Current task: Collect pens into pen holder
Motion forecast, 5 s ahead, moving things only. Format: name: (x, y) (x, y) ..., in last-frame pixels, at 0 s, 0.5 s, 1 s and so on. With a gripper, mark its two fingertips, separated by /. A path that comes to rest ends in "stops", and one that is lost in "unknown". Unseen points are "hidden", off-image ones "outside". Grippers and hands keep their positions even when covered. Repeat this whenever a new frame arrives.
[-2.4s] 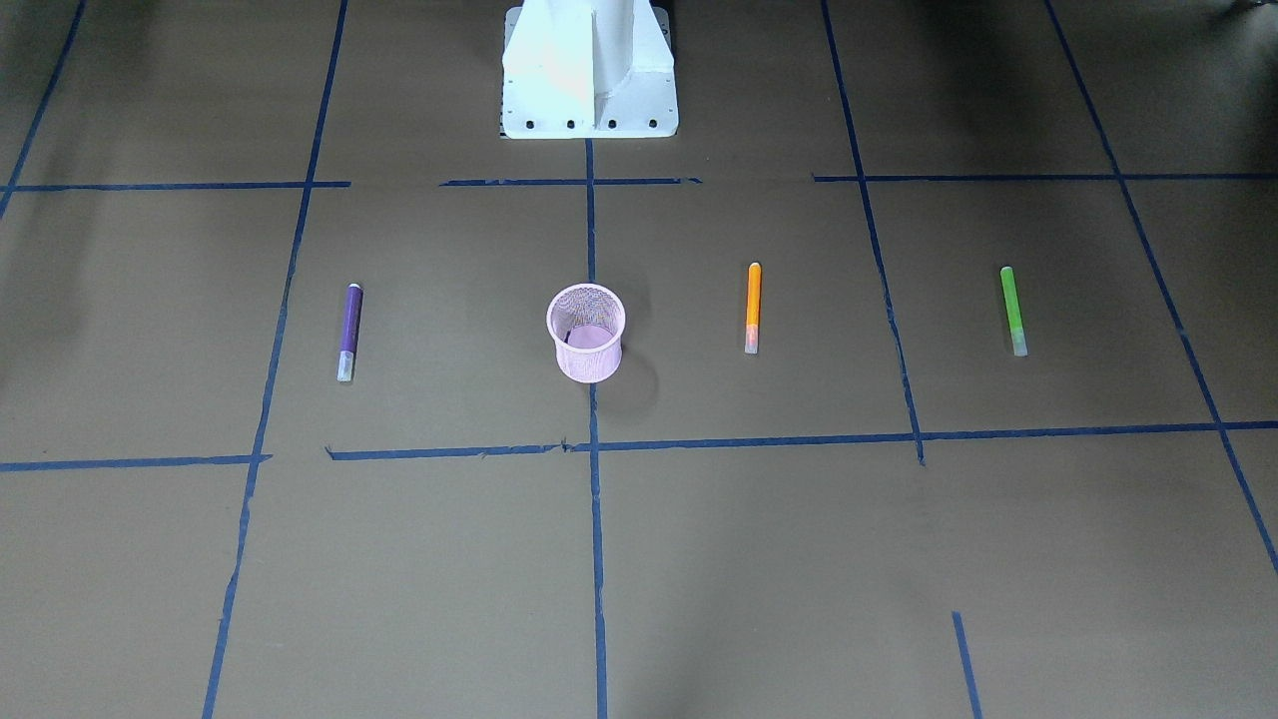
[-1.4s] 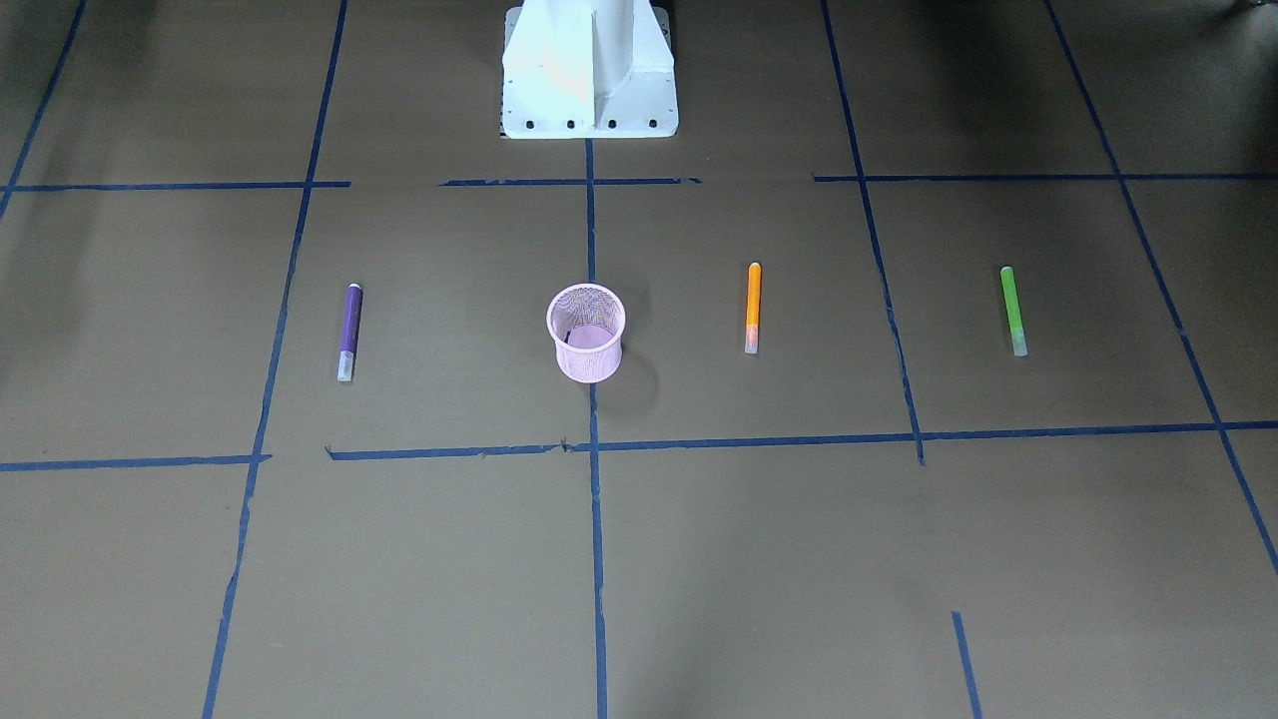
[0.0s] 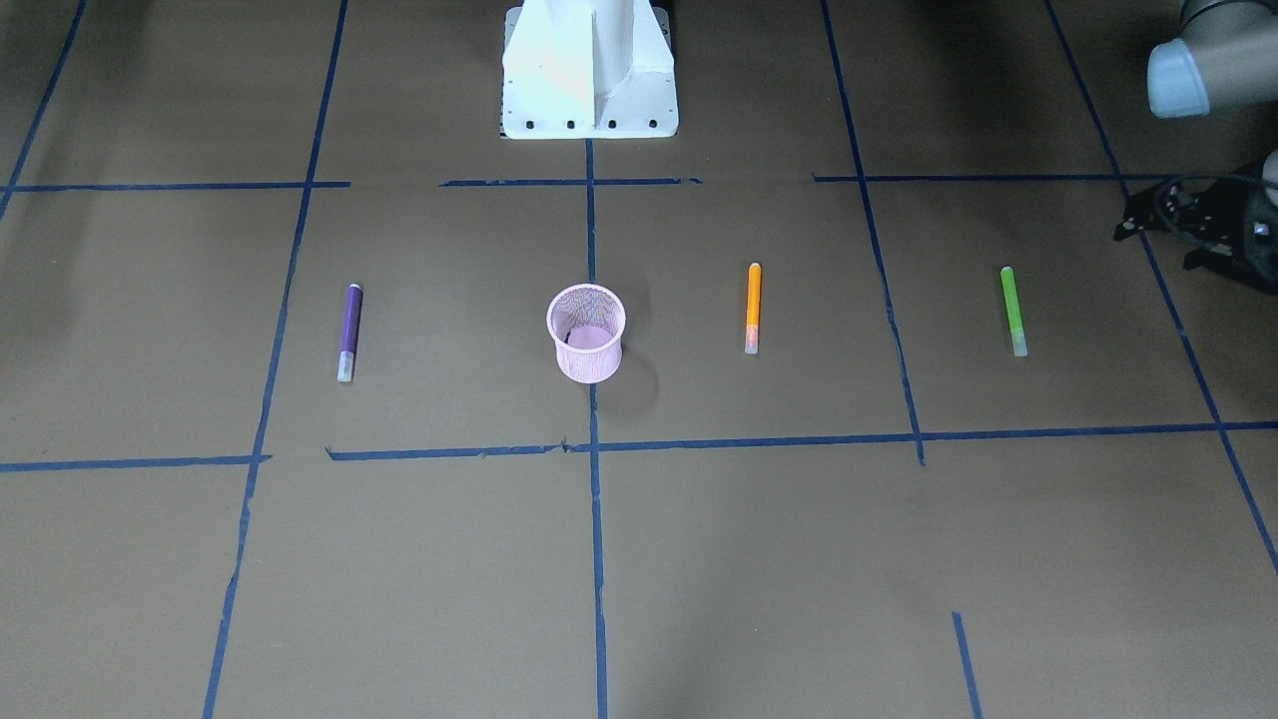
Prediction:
green pen: (1012, 312) (1012, 312) (1012, 312) (1012, 312) (1012, 312) (1012, 312) (1012, 312) (1011, 312) (968, 310) (856, 306) (730, 290)
robot's left gripper: (1184, 262)/(1120, 235) (1116, 286)/(1053, 268) (1077, 301)/(1012, 290) (1064, 325)/(1000, 314) (1047, 328)/(1005, 321) (1040, 329)/(1005, 323) (1032, 328)/(1005, 323) (1019, 326)/(1008, 323) (962, 335)/(949, 330) (830, 308)/(817, 300) (663, 283)/(652, 274)

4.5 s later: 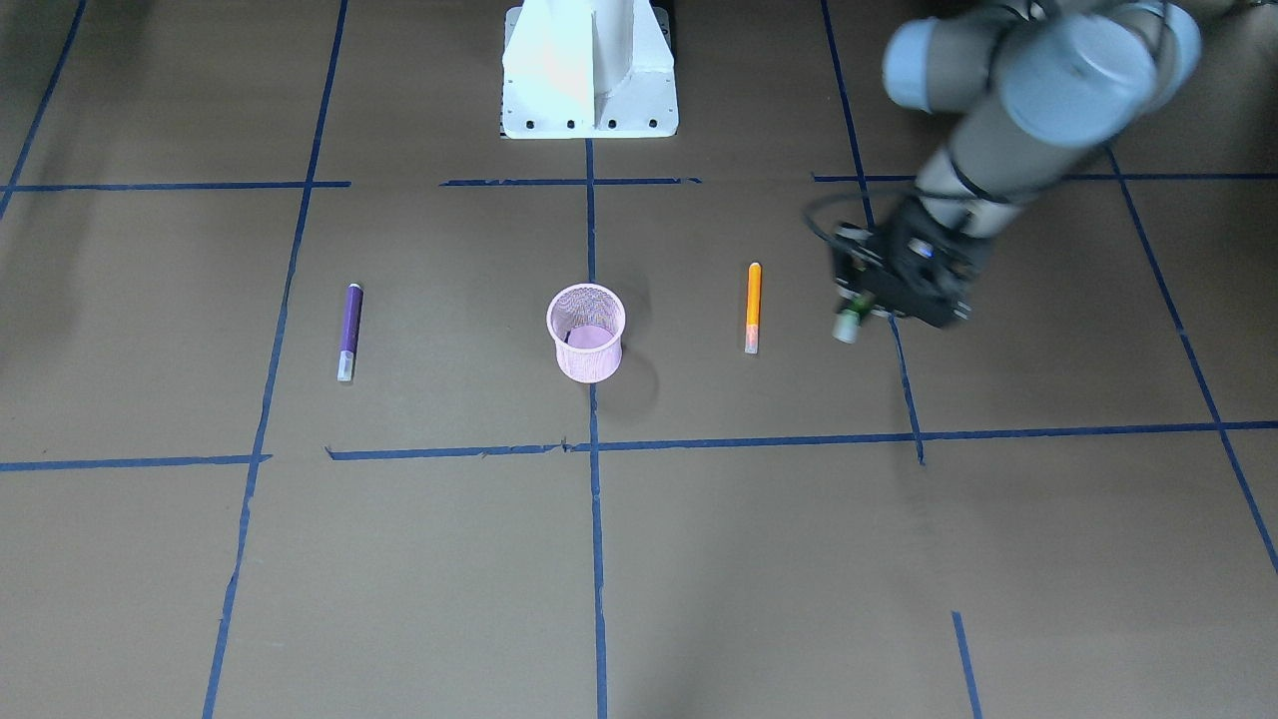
green pen: (855, 306) (729, 290) (603, 275) (590, 294) (586, 315) (583, 334) stops
robot's left gripper: (827, 307)/(815, 299) (662, 283)/(650, 274) (595, 279)/(583, 271) (569, 305)/(556, 296) (583, 321)/(552, 301) (615, 336)/(572, 309) (737, 368)/(672, 334) (770, 357)/(692, 317) stops

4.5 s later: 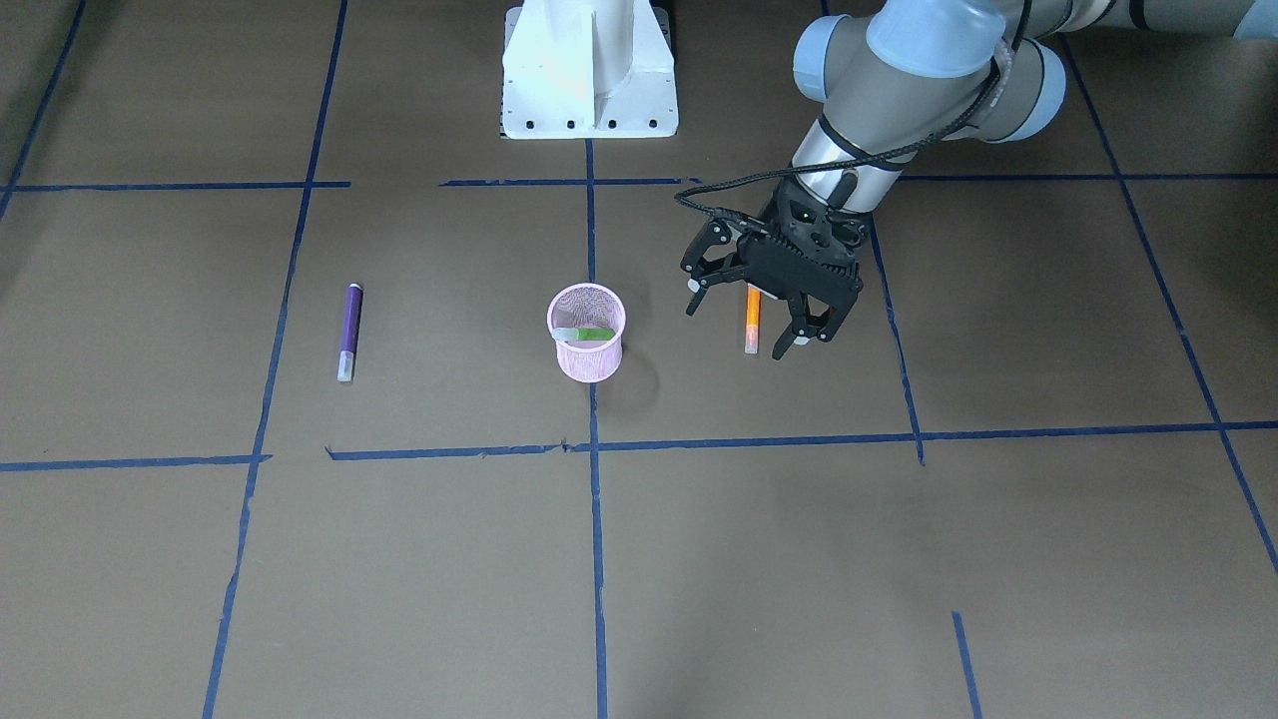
robot's left gripper: (772, 352)/(694, 312) (774, 351)/(697, 310) (776, 350)/(698, 309) (779, 349)/(701, 309) (781, 350)/(703, 310) (785, 345)/(708, 304) (789, 338)/(712, 297) (794, 335)/(716, 293) stops

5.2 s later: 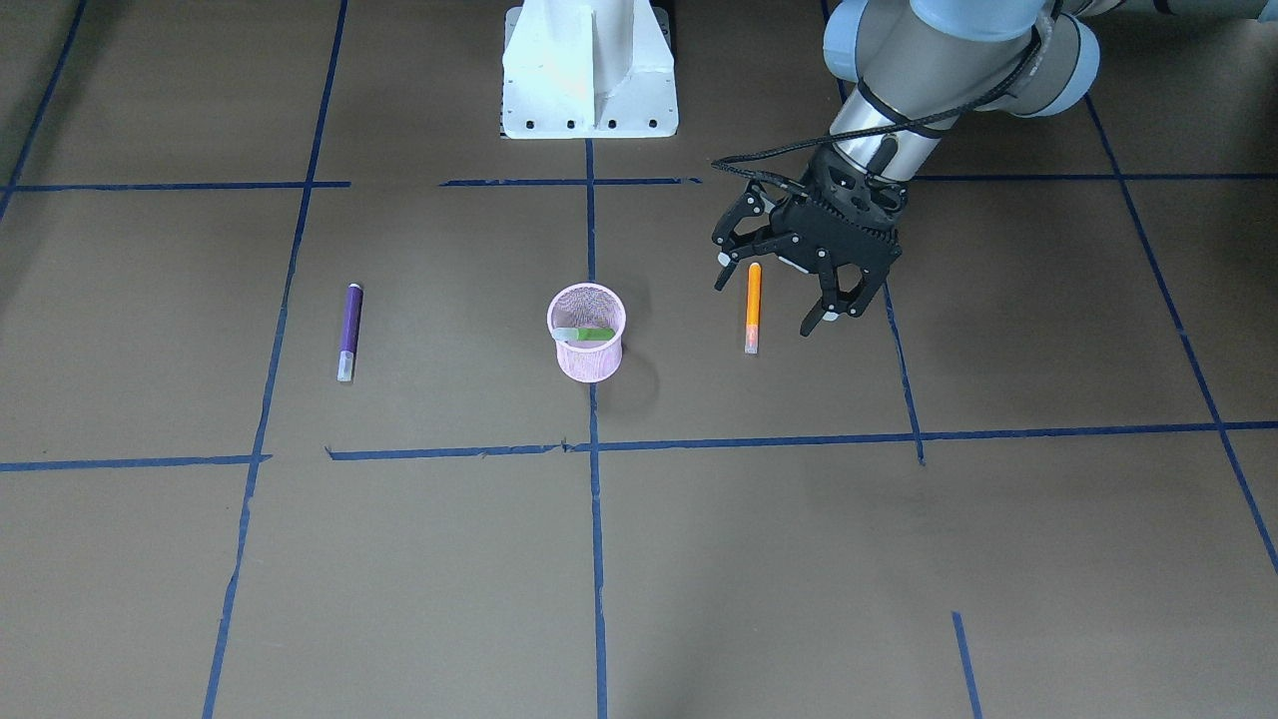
yellow pen: hidden hidden hidden hidden hidden (471, 305) (512, 314) (553, 324) (579, 330) stops
robot's left gripper: (799, 330)/(722, 288) (801, 330)/(723, 287) (801, 328)/(723, 286) (802, 330)/(724, 288) (804, 333)/(726, 291) (805, 336)/(727, 295) (804, 336)/(726, 295) (803, 335)/(725, 294) (803, 336)/(725, 295) (799, 350)/(726, 320) (796, 324)/(728, 309)
robot's right gripper: outside outside outside (31, 345)/(13, 352) (277, 331)/(260, 337) (515, 293)/(500, 297) (583, 297)/(568, 300) (607, 316)/(588, 320) (609, 314)/(578, 321) (599, 292)/(558, 304) (521, 294)/(472, 311)

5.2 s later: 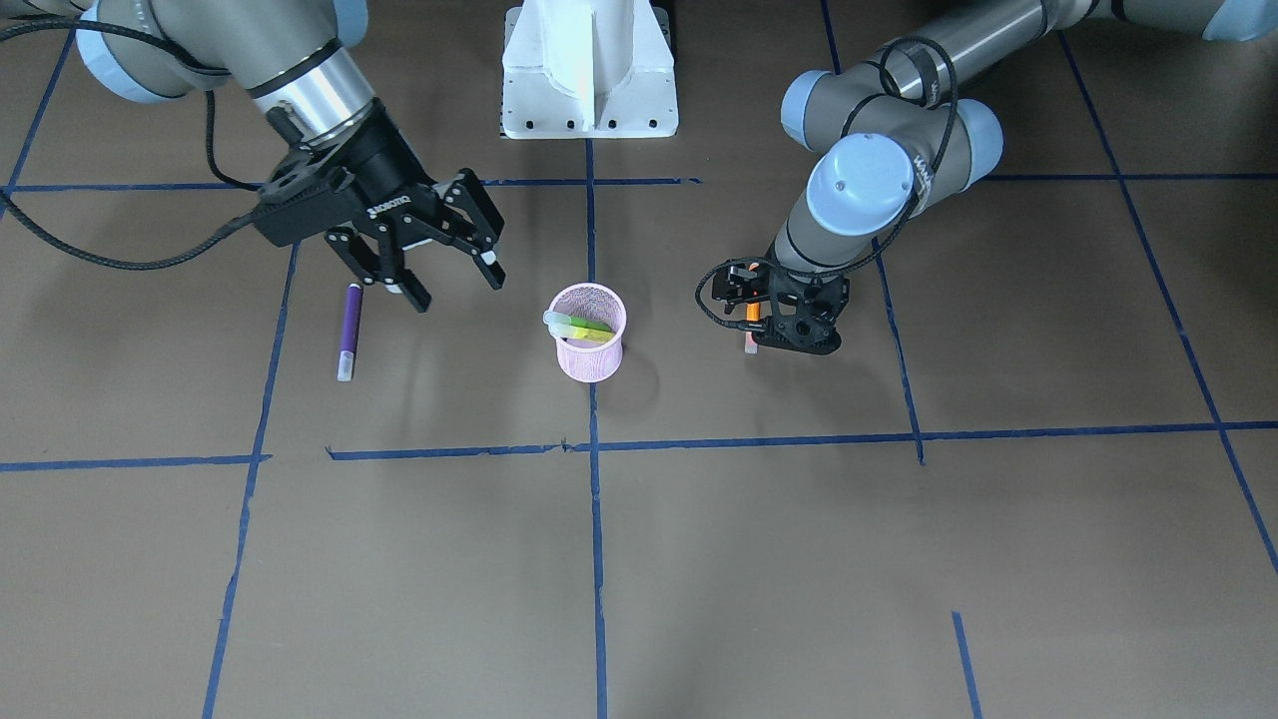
orange pen: (753, 308) (753, 308) (753, 308) (754, 308) (754, 308) (748, 307) (704, 304) (659, 301) (626, 305) (614, 320) (602, 335)
robot's left gripper: (796, 319)/(730, 307) (780, 322)/(717, 312) (775, 326)/(726, 316) (772, 325)/(734, 317) (762, 324)/(747, 321) (758, 323)/(746, 320) (720, 308)/(707, 304) (669, 312)/(655, 307) (621, 310)/(607, 306) (602, 312)/(588, 309) (617, 314)/(568, 300)
robot's right gripper: (500, 288)/(436, 308) (471, 281)/(395, 304) (469, 283)/(393, 305) (469, 283)/(394, 305) (469, 284)/(393, 306) (469, 284)/(393, 306) (462, 280)/(387, 302) (450, 267)/(377, 289) (415, 282)/(342, 298) (395, 292)/(322, 307) (392, 293)/(319, 307)

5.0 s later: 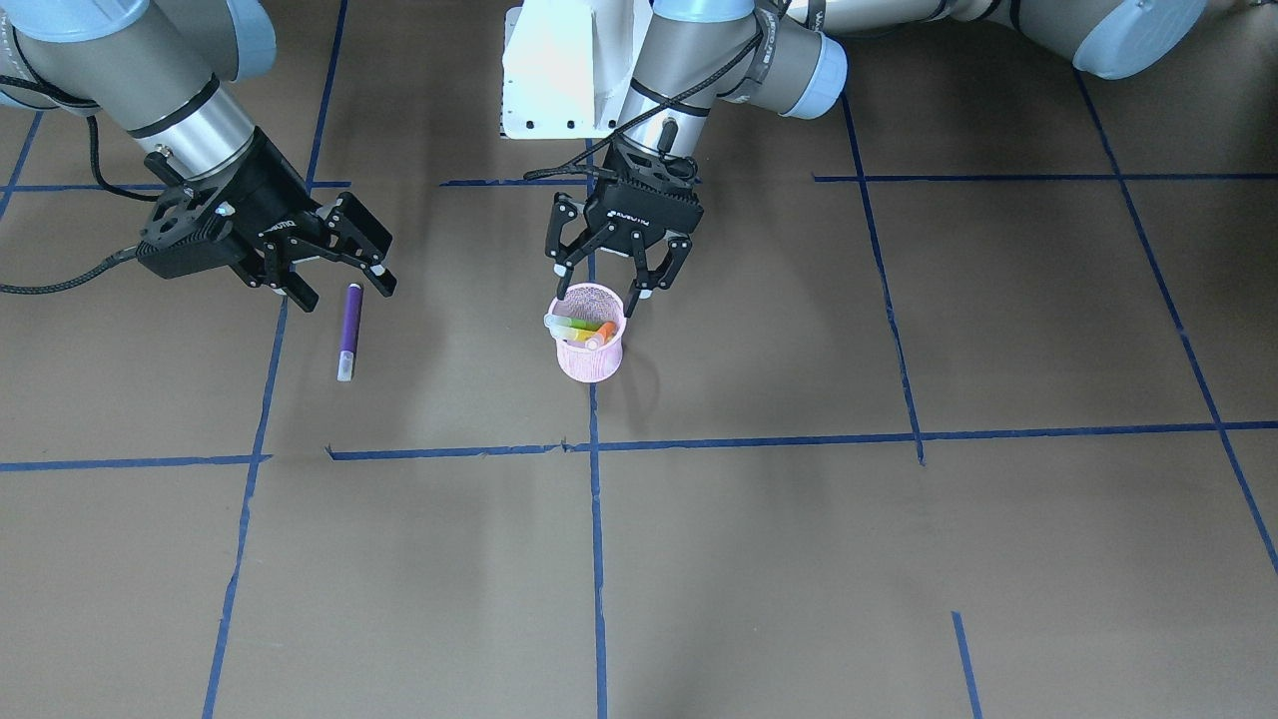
purple pen: (349, 332) (349, 332) (349, 332) (349, 332) (349, 332) (349, 332) (349, 332) (355, 330) (370, 326) (384, 323) (446, 297)
robot's left gripper: (618, 314)/(566, 299) (623, 311)/(553, 289) (656, 312)/(584, 289) (672, 303)/(599, 279) (679, 304)/(606, 281) (682, 304)/(609, 281) (682, 304)/(610, 281) (682, 304)/(610, 281) (683, 304)/(611, 281) (683, 304)/(610, 281) (696, 299)/(624, 275)
robot's right gripper: (392, 292)/(319, 307) (381, 304)/(310, 315) (368, 332)/(298, 339) (362, 333)/(289, 341) (371, 335)/(300, 339) (372, 338)/(306, 335) (379, 334)/(325, 332) (381, 331)/(337, 329) (365, 332)/(350, 331) (382, 327)/(368, 327) (463, 292)/(448, 295)

